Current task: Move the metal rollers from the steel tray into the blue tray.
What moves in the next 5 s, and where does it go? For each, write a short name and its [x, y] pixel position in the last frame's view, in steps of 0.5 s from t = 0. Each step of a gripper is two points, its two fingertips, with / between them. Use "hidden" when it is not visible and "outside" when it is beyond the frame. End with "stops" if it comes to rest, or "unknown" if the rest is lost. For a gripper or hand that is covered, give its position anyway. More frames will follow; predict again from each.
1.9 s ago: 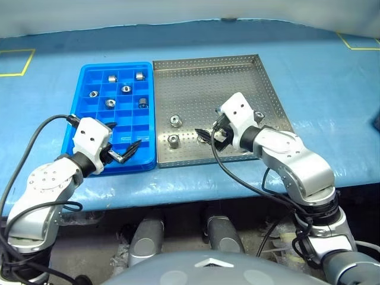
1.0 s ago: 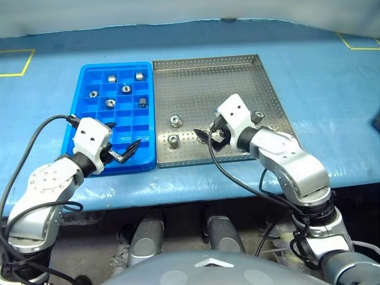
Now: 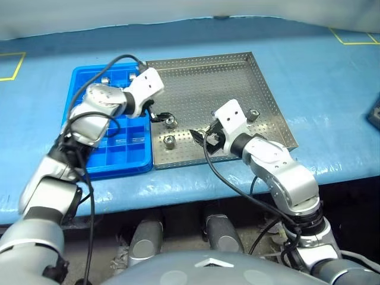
metal roller: [171, 122] [160, 122] [141, 96] [97, 106] hidden hidden hidden [74, 128] hidden hidden [91, 118]
metal roller: [170, 142] [160, 142] [161, 142] [170, 139] [171, 139] [171, 139] [167, 140] [163, 141] [146, 131] [124, 118] [104, 129]
metal roller: [200, 136] [191, 135] [192, 134] hidden hidden hidden hidden [194, 134] hidden hidden hidden
metal roller: hidden [216, 122] hidden [229, 124] [227, 124] [226, 124] [222, 123] [218, 122] [221, 123] [225, 123] [229, 124]
metal roller: [252, 115] [241, 110] [240, 110] [251, 113] [253, 114] [252, 114] [248, 113] [244, 111] [247, 112] [251, 113] [256, 115]
metal roller: hidden hidden hidden [245, 140] [243, 140] [241, 141] [238, 140] [235, 139] [238, 139] [241, 140] [245, 141]
left gripper: [159, 99]/[173, 116] [159, 115]/[164, 129] [140, 90]/[147, 98] [92, 103]/[104, 105] [74, 117]/[91, 118] [120, 82]/[147, 91] [146, 99]/[163, 115] [163, 133]/[166, 154] [144, 125]/[150, 139] [119, 113]/[131, 120] [97, 125]/[110, 127]
right gripper: [189, 129]/[212, 113] [189, 134]/[212, 119] [183, 128]/[208, 113] [171, 127]/[195, 111] [168, 128]/[191, 111] [172, 129]/[195, 113] [177, 135]/[200, 118] [182, 142]/[204, 125] [178, 137]/[201, 120] [174, 130]/[198, 114] [167, 127]/[190, 110]

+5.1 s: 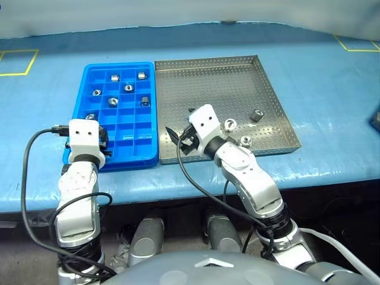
metal roller: [91, 118] hidden [75, 127] [55, 141] [59, 138] [85, 122] [90, 119] [90, 116] [80, 121] stops
metal roller: [100, 134] hidden [92, 142] [75, 154] [79, 151] [102, 137] [106, 135] [104, 132] [97, 137] stops
metal roller: hidden [202, 134] [194, 132] [179, 133] [168, 106] hidden hidden hidden [74, 157] stops
metal roller: [230, 125] [229, 124] [217, 122] [201, 119] [204, 120] [226, 124] [230, 125] [231, 125] [223, 123] [222, 123] [195, 103]
metal roller: [257, 115] [256, 115] [243, 110] [224, 105] [228, 107] [252, 114] [257, 115] [258, 115] [250, 112] stops
metal roller: [246, 141] [245, 141] [234, 137] [218, 132] [222, 133] [242, 140] [246, 142] [247, 142] hidden hidden hidden
left gripper: [93, 131]/[106, 132] [101, 106]/[134, 110] [186, 108]/[200, 130] [181, 124]/[192, 141] [168, 96]/[178, 110] [106, 126]/[121, 128] [74, 141]/[89, 143] [74, 119]/[106, 116] [151, 107]/[179, 121] [176, 137]/[198, 156] [150, 120]/[177, 130]
right gripper: [166, 126]/[188, 109] [175, 128]/[199, 110] [208, 134]/[234, 121] [213, 137]/[241, 125] [202, 126]/[230, 113] [167, 132]/[188, 112] [158, 137]/[177, 115] [163, 134]/[185, 115] [206, 116]/[232, 110] [214, 124]/[230, 122] [189, 108]/[201, 98]

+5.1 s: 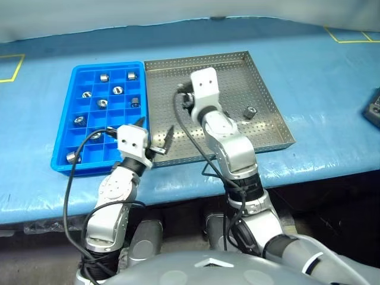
metal roller: [80, 121] [100, 113] [120, 104] [134, 99] [129, 101] [116, 105] [106, 108] [126, 101] [123, 104] [78, 123] [74, 125]
metal roller: [96, 137] [113, 129] [131, 121] [144, 117] [140, 118] [128, 122] [120, 124] [137, 118] [135, 121] [95, 136] [92, 138]
metal roller: [74, 157] [90, 147] [108, 136] [120, 130] [116, 132] [104, 138] [96, 142] [112, 133] [110, 136] [72, 159] [68, 162]
metal roller: [189, 99] [165, 101] [153, 104] [151, 104] [146, 105] [133, 110] [123, 113] [140, 107] [138, 109] [96, 124] [92, 126]
metal roller: [250, 112] [269, 122] [289, 131] [303, 140] [299, 136] [286, 129] [277, 124] [295, 135] [305, 141] hidden hidden
metal roller: hidden [256, 148] [272, 157] [284, 165] [280, 162] [269, 155] [262, 151] [277, 160] [286, 166] hidden hidden
left gripper: [145, 116]/[173, 125] [107, 134]/[138, 134] [78, 154]/[113, 149] [77, 151]/[112, 145] [84, 142]/[119, 138] [91, 139]/[125, 137] [88, 142]/[123, 138] [58, 151]/[96, 141] [92, 127]/[127, 125] [128, 111]/[158, 116] [140, 119]/[168, 128]
right gripper: [184, 105]/[195, 93] [160, 106]/[171, 95] [148, 109]/[159, 99] [144, 107]/[159, 98] [134, 102]/[156, 89] [129, 101]/[152, 87] [128, 98]/[150, 86] [140, 106]/[160, 93] [179, 101]/[203, 93] [227, 103]/[259, 106] [232, 108]/[260, 112]

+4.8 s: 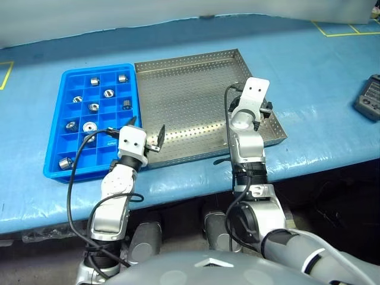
metal roller: [71, 126] [78, 123] [78, 123] [79, 122] [79, 122] [86, 119] [94, 113] [103, 110] [102, 110] [95, 114] [89, 117]
metal roller: [90, 140] [95, 137] [95, 137] [96, 136] [96, 136] [102, 133] [110, 129] [118, 125] [116, 126] [110, 129] [104, 131]
metal roller: [66, 163] [71, 159] [71, 159] [72, 158] [72, 158] [78, 154] [86, 148] [93, 144] [92, 144] [86, 148] [81, 152]
metal roller: [90, 128] [96, 124] [96, 124] [97, 124] [97, 123] [103, 121] [112, 117] [119, 114] [118, 115] [112, 117] [106, 120]
metal roller: hidden hidden hidden hidden hidden [169, 104] [145, 126] [149, 127] [151, 119] [146, 124] [141, 129]
metal roller: hidden hidden hidden hidden [240, 140] [244, 141] [251, 145] [257, 148] [257, 148] hidden hidden
left gripper: [135, 116]/[164, 124] [146, 123]/[173, 134] [151, 127]/[177, 139] [150, 128]/[177, 139] [148, 130]/[175, 140] [144, 135]/[171, 144] [129, 142]/[159, 149] [122, 143]/[151, 151] [129, 137]/[159, 147] [142, 136]/[169, 147] [155, 134]/[180, 147]
right gripper: [232, 107]/[262, 112] [233, 110]/[256, 113] [236, 108]/[251, 111] [227, 101]/[241, 104] [215, 101]/[229, 102] [174, 108]/[185, 100] [141, 131]/[151, 121] [144, 132]/[155, 122] [145, 123]/[157, 114] [170, 116]/[187, 108] [195, 108]/[217, 101]

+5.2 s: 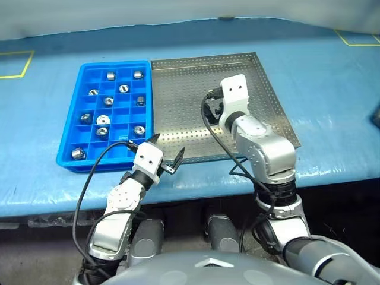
metal roller: [86, 119] [81, 122] [80, 122] [80, 122] [93, 115] [106, 110] [112, 107] [91, 116] [81, 121] stops
metal roller: [102, 132] [97, 135] [96, 135] [96, 135] [108, 130] [120, 125] [129, 121] hidden [98, 135] [99, 133] [100, 133]
metal roller: [78, 154] [74, 157] [73, 158] [73, 158] [85, 150] [96, 143] [100, 140] [82, 151] [74, 157] [76, 156] [77, 155]
metal roller: [103, 121] [98, 123] [97, 123] [97, 123] [110, 118] [122, 113] [127, 111] [108, 119] [99, 123] stops
metal roller: hidden [239, 138] [229, 134] [213, 126] [181, 122] [159, 134] [141, 142] hidden hidden hidden [115, 150]
left gripper: [160, 134]/[185, 147] [176, 139]/[198, 157] [172, 137]/[194, 153] [160, 131]/[185, 144] [133, 132]/[163, 140] [115, 138]/[147, 143] [105, 136]/[138, 141] [123, 111]/[153, 120] [131, 115]/[159, 126] [129, 118]/[157, 127] [136, 119]/[163, 129]
right gripper: [205, 105]/[229, 99] [223, 130]/[245, 121] [221, 135]/[236, 126] [208, 131]/[217, 121] [175, 124]/[188, 112] [152, 131]/[170, 118] [145, 130]/[167, 117] [187, 108]/[213, 96] [191, 123]/[215, 109] [187, 125]/[211, 111] [183, 125]/[207, 112]

